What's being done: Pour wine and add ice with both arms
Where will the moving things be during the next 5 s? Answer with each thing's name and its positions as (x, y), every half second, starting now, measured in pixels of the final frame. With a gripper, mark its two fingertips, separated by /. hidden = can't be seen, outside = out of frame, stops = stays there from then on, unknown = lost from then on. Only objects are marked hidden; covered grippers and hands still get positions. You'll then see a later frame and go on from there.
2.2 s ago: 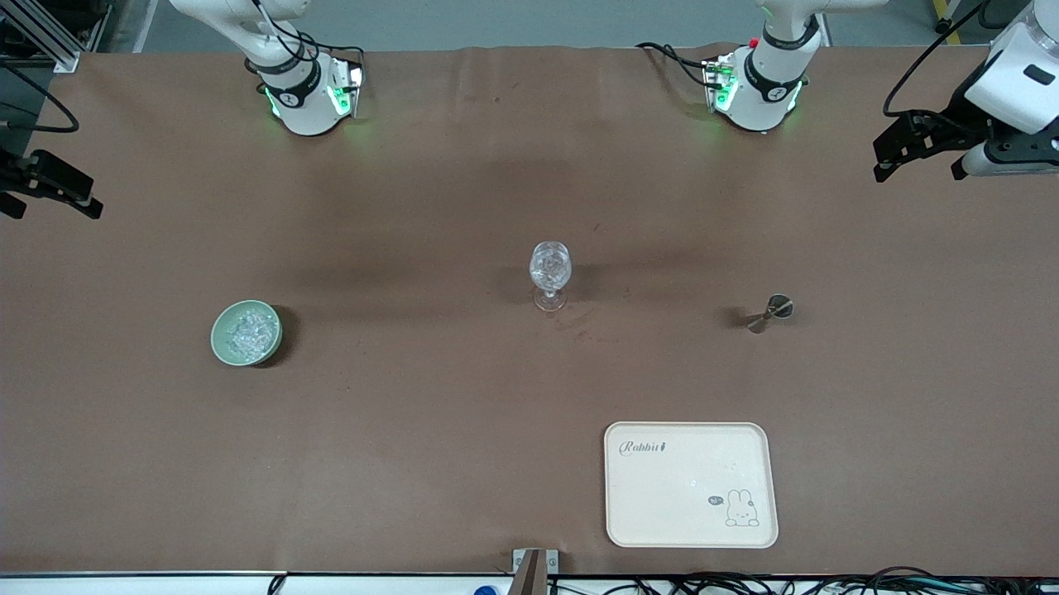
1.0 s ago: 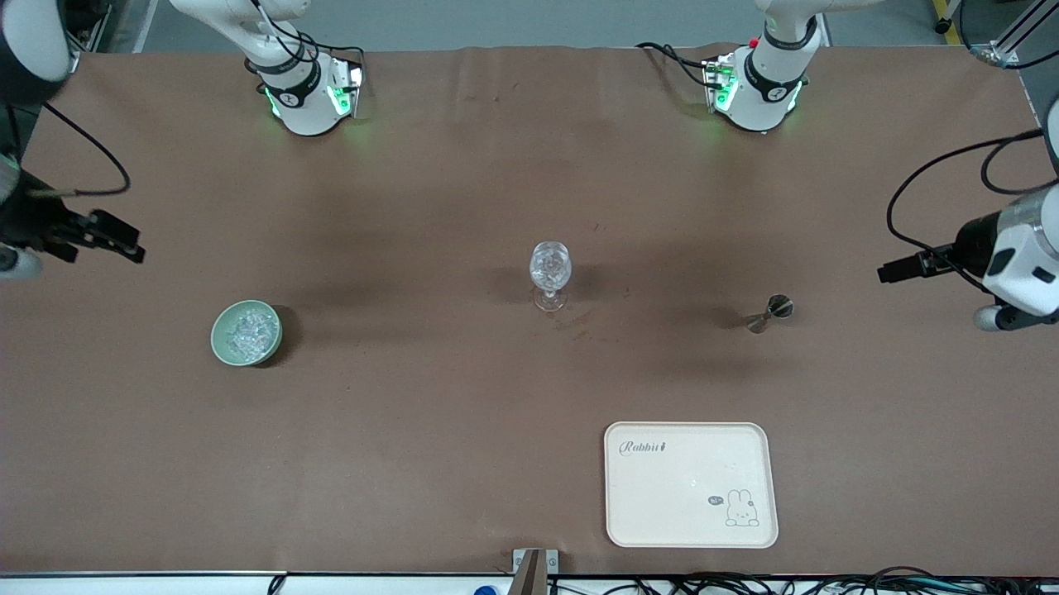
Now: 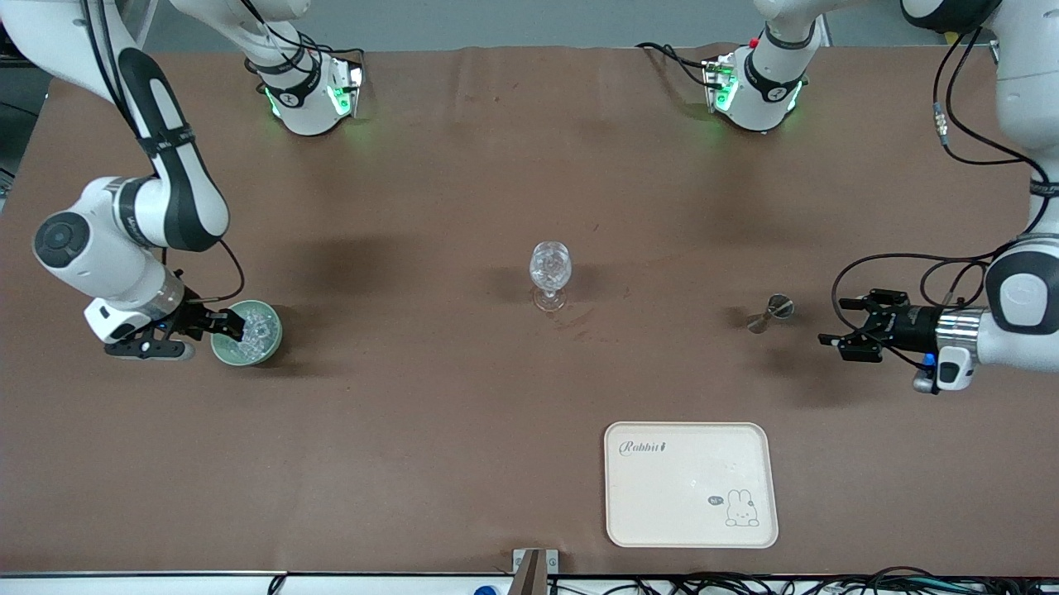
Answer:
metal jigger: (771, 312) (771, 312) (771, 312) (771, 312) (770, 313) (766, 316) (711, 314) (658, 304) (607, 278) (572, 260) (571, 258)
clear ice cube: (243, 336) (243, 336) (243, 336) (243, 336) (224, 325) (167, 295) (107, 252) (68, 222) stops
robot's left gripper: (821, 338)/(839, 305) (793, 340)/(808, 306) (770, 338)/(782, 308) (758, 337)/(767, 310) (755, 329)/(762, 308) (754, 322)/(757, 313) (705, 328)/(709, 318) (640, 310)/(644, 299) (596, 282)/(600, 271) (586, 267)/(590, 256) (589, 266)/(592, 255)
robot's right gripper: (196, 335)/(234, 336) (214, 340)/(247, 340) (228, 335)/(257, 335) (237, 336)/(249, 337) (216, 333)/(229, 333) (160, 290)/(174, 290) (88, 237)/(105, 238) (58, 210)/(77, 210) (61, 209)/(80, 209) stops

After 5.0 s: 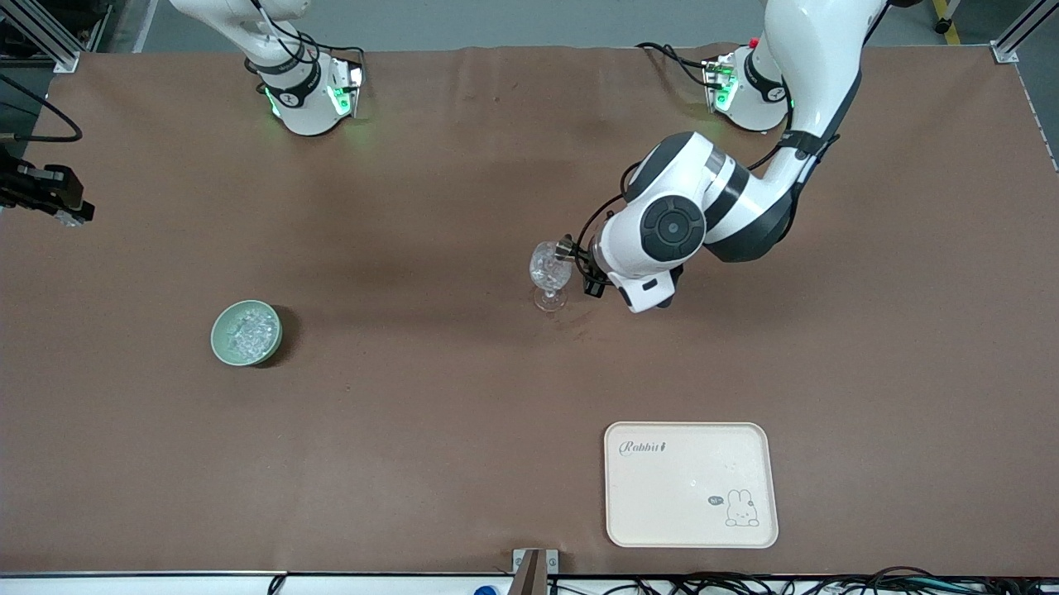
metal jigger: (571, 258) (574, 256) (577, 259) (583, 267) (593, 273) (598, 274) (607, 291) (617, 310) (669, 385) (713, 450) (721, 462)
clear ice cube: (71, 218) (71, 218) (73, 218) (73, 218) (77, 218) (76, 218) (84, 220) (93, 221) (240, 229) (450, 245) (538, 261)
robot's left gripper: (588, 265)/(591, 255) (590, 266)/(593, 255) (590, 268)/(592, 257) (589, 272)/(593, 261) (593, 279)/(597, 269) (593, 277)/(598, 267) (596, 283)/(600, 273) (628, 325)/(633, 314) (681, 408)/(680, 396) (710, 462)/(706, 451) (714, 477)/(708, 466)
robot's right gripper: (68, 211)/(86, 211) (68, 211)/(87, 211) (69, 211)/(88, 211) (70, 211)/(88, 211) (72, 211)/(90, 211) (74, 212)/(92, 212) (68, 212)/(87, 212) (78, 212)/(97, 212) (221, 219)/(238, 220) (444, 240)/(460, 243) (530, 252)/(544, 255)

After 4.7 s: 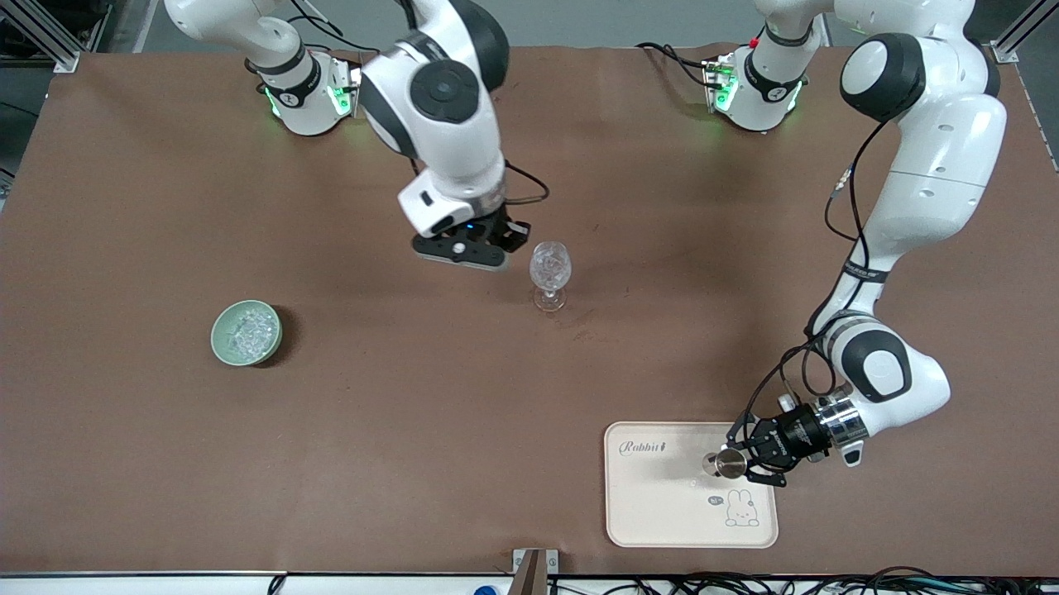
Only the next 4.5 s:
clear ice cube: (506, 253) (554, 265) stops
robot's left gripper: (716, 474)/(711, 462) (712, 475)/(706, 464) (717, 481)/(703, 455) (742, 495)/(720, 446) (797, 456)/(807, 411) (840, 381)/(885, 356) (876, 273)/(945, 267) (875, 184)/(945, 183) (878, 184)/(949, 184) (874, 192)/(945, 192)
robot's right gripper: (481, 251)/(495, 254) (544, 249)/(557, 252) (538, 248)/(563, 254) (480, 258)/(533, 271) (254, 259)/(318, 273) (47, 230)/(120, 242) outside/(64, 202) (0, 184)/(78, 184) (0, 187)/(78, 186) (6, 193)/(82, 191)

